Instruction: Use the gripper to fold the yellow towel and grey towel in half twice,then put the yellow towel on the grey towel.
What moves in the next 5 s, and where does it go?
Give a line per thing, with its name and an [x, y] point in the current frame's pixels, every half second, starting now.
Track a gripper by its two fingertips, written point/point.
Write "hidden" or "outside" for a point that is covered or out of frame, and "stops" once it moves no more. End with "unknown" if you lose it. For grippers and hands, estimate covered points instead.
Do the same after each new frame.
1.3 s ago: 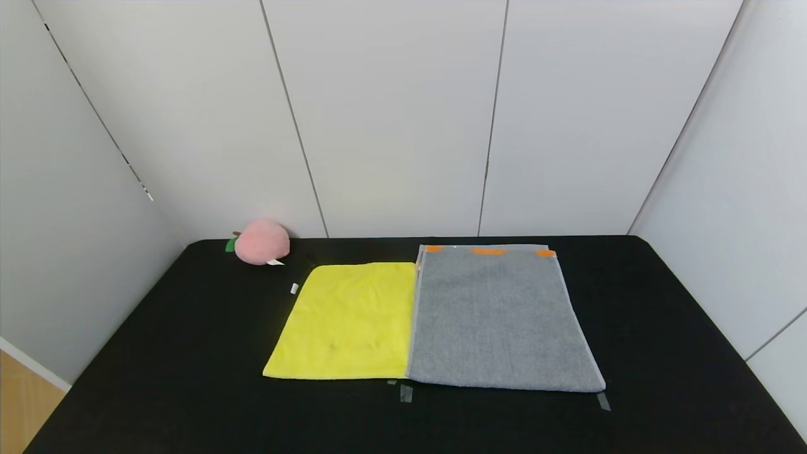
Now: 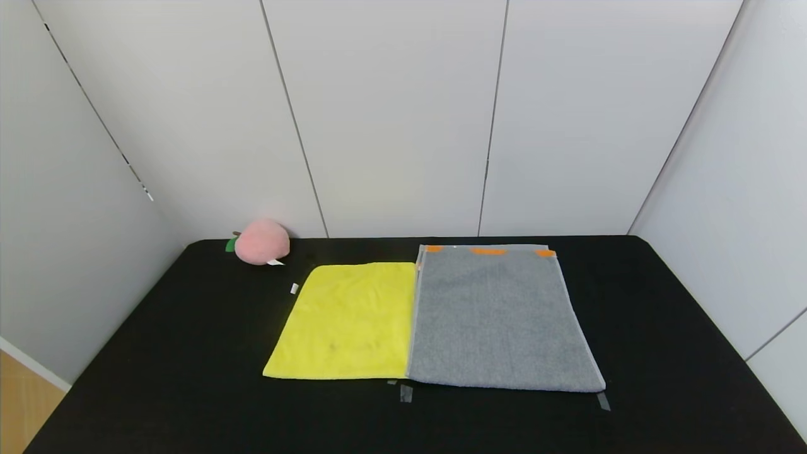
robot's left gripper: outside outside outside outside outside outside outside outside outside [91, 183]/[172, 199] [240, 199]/[310, 208]
robot's right gripper: outside outside outside outside outside outside outside outside outside outside [742, 243]/outside

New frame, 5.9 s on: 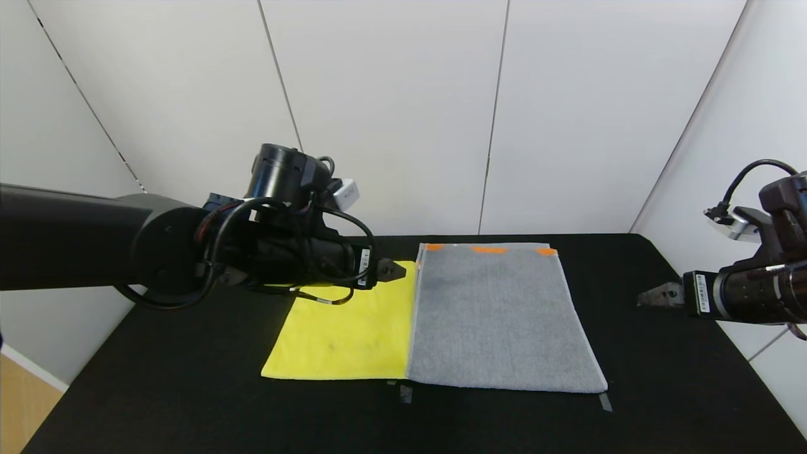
robot's left gripper: [344, 264]/[399, 271] [363, 297]/[414, 307] [378, 320]/[429, 331] [382, 337]/[433, 350] [392, 351]/[441, 365] [398, 360]/[448, 376] [403, 366]/[454, 384] [416, 371]/[445, 380] [428, 375]/[432, 376] stops
robot's right gripper: [646, 300]/[709, 308] [624, 316]/[683, 326] [612, 339]/[670, 349] [608, 342]/[667, 355] [610, 346]/[670, 360] [611, 347]/[670, 360] [611, 347]/[671, 361] [611, 347]/[671, 361] [610, 348]/[670, 363] [608, 352]/[668, 367] [595, 360]/[654, 375]

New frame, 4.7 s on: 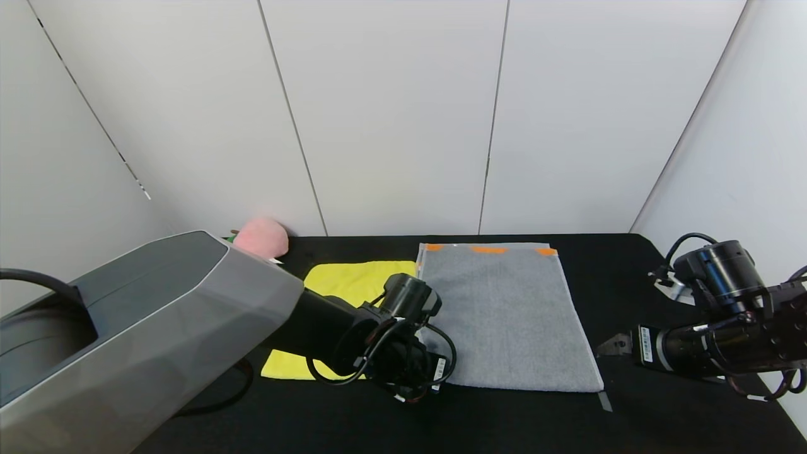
robot's right gripper: [605, 353]/[665, 369] [592, 363]/[650, 377] [587, 368]/[645, 382] [581, 368]/[638, 382] [574, 367]/[631, 380] [568, 368]/[623, 381] [563, 371]/[617, 383] [562, 373]/[615, 385] [566, 375]/[606, 384] [584, 380]/[588, 381] [585, 381]/[589, 382]

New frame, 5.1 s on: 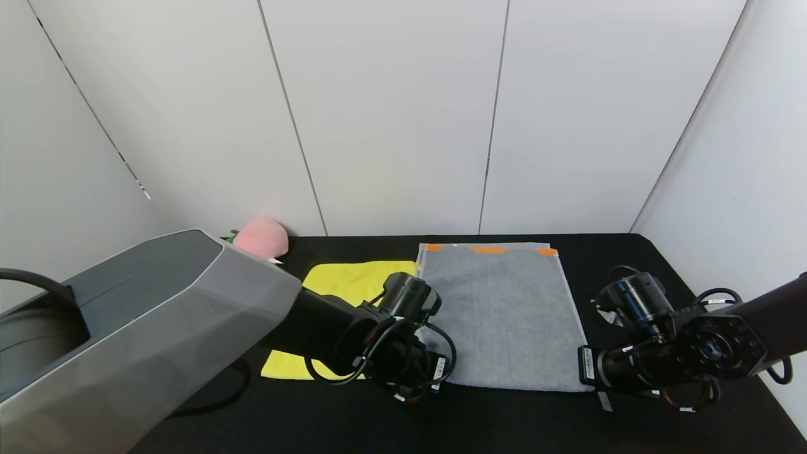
grey towel: [499, 319] [499, 317] [498, 323] [500, 332] [503, 342] [501, 335] [499, 327] [498, 323] [497, 319] stops
robot's left gripper: [428, 373]/[431, 374] [422, 369]/[425, 370] [410, 367]/[414, 369] [406, 377]/[411, 378] [402, 384]/[406, 386] [405, 369]/[409, 370] [412, 341]/[416, 342] [419, 321]/[422, 322] [425, 304]/[428, 305] [422, 295]/[425, 296] [415, 293]/[434, 296]
robot's right gripper: [586, 380]/[589, 381] [592, 377]/[596, 378] [600, 379]/[603, 380] [621, 390]/[625, 391] [633, 395]/[637, 396] [620, 381]/[625, 382] [596, 350]/[599, 351] [585, 327]/[588, 328] [589, 313]/[592, 314] [583, 301]/[586, 302] [574, 300]/[592, 305]

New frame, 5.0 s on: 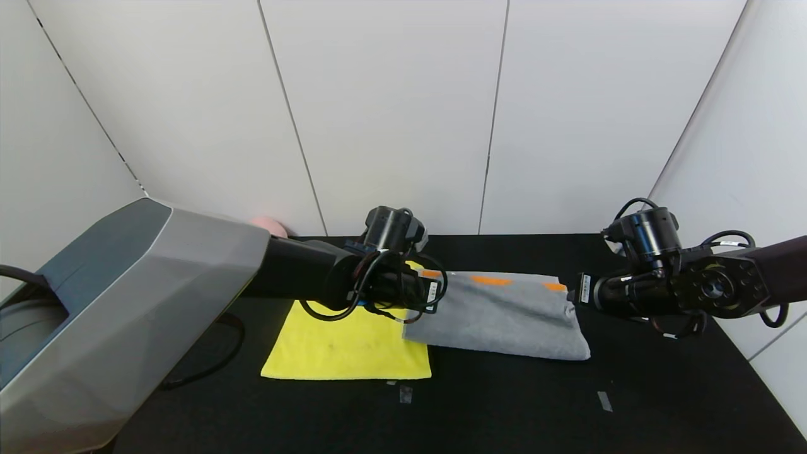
robot's left gripper: [415, 293]/[434, 296] [406, 287]/[442, 294] [400, 285]/[444, 293] [394, 282]/[442, 291] stops
robot's right gripper: [574, 300]/[592, 305] [566, 293]/[605, 304] [567, 295]/[613, 309] [565, 301]/[614, 315] [561, 314]/[611, 328] [554, 320]/[603, 333] [548, 323]/[597, 335] [543, 325]/[591, 337] [538, 328]/[586, 339] [534, 331]/[582, 342] [546, 336]/[571, 342]

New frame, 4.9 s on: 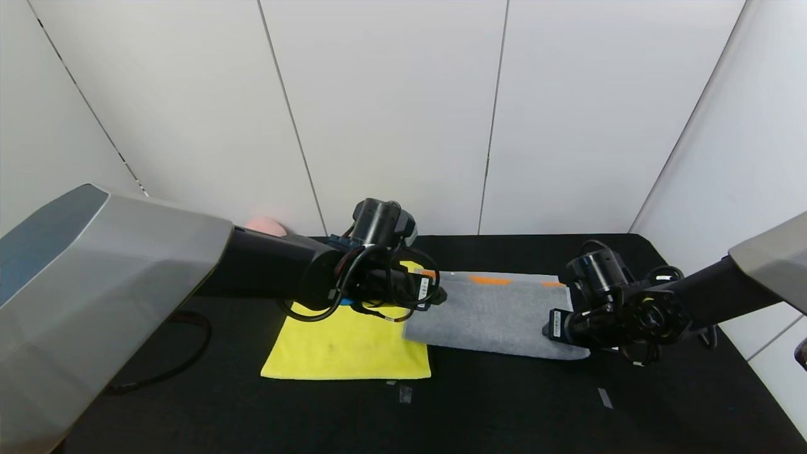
grey towel: [494, 314] [495, 315] [498, 315] [514, 317] [531, 318] [550, 319] [560, 319] [561, 319] [548, 317] [541, 315] [536, 315]
robot's right gripper: [544, 335]/[573, 342] [557, 338]/[562, 339] [563, 337]/[568, 339] [583, 333]/[588, 335] [603, 330]/[608, 332] [621, 323]/[627, 325] [636, 318]/[642, 320] [637, 317]/[642, 319] [606, 305]/[611, 306] [583, 305]/[588, 306] [568, 308]/[574, 308]

